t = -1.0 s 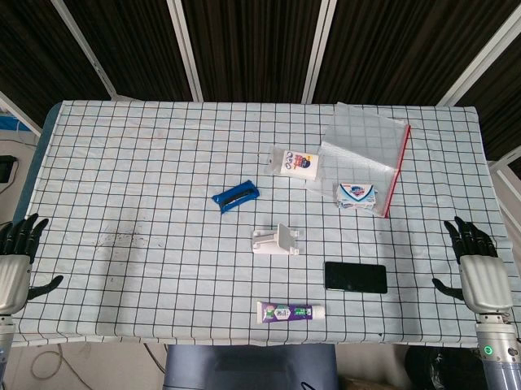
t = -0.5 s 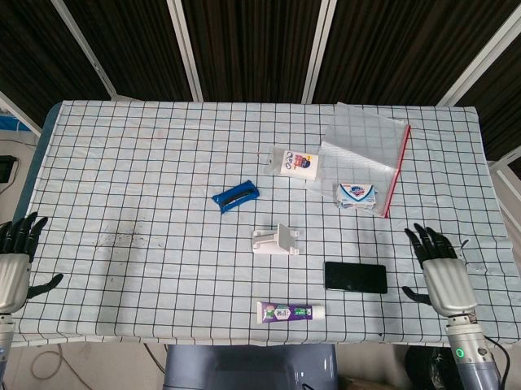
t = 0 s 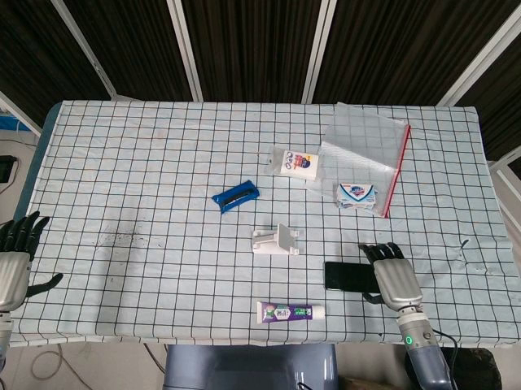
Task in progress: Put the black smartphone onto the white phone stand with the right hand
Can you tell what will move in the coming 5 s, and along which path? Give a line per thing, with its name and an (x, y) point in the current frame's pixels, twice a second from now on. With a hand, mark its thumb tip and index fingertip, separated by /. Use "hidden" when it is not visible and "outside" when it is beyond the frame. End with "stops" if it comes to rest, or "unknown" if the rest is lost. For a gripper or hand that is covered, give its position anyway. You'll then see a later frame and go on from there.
black smartphone: (355, 277) (355, 277) (355, 277) (355, 277) (356, 275) (356, 275) (357, 275) (358, 275) (351, 264) (341, 243) (327, 230)
right robot hand: (363, 294)/(359, 245) (357, 294)/(353, 249) (354, 297)/(351, 256) (352, 296)/(350, 259) (352, 292)/(351, 259) (352, 291)/(351, 258) (353, 291)/(352, 258) (354, 292)/(353, 259) (346, 280)/(348, 246) (336, 259)/(343, 227) (324, 245)/(326, 215)

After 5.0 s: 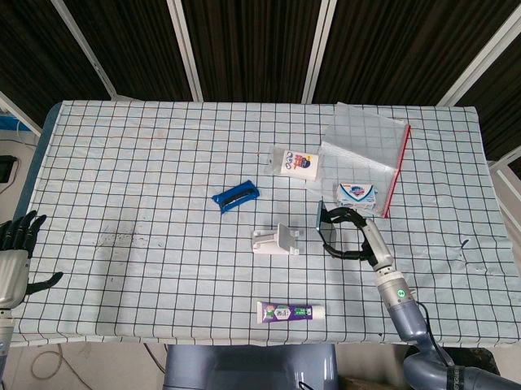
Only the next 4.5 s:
black smartphone: (327, 230) (304, 226) (295, 227) (291, 228) (291, 228) (289, 228) (281, 232) stops
right robot hand: (324, 245)/(326, 215) (304, 241)/(303, 211) (294, 242)/(293, 213) (290, 243)/(290, 214) (290, 243)/(290, 214) (289, 243)/(288, 214) (291, 248)/(297, 215) (304, 250)/(310, 201) (366, 260)/(370, 202) (427, 286)/(432, 228)

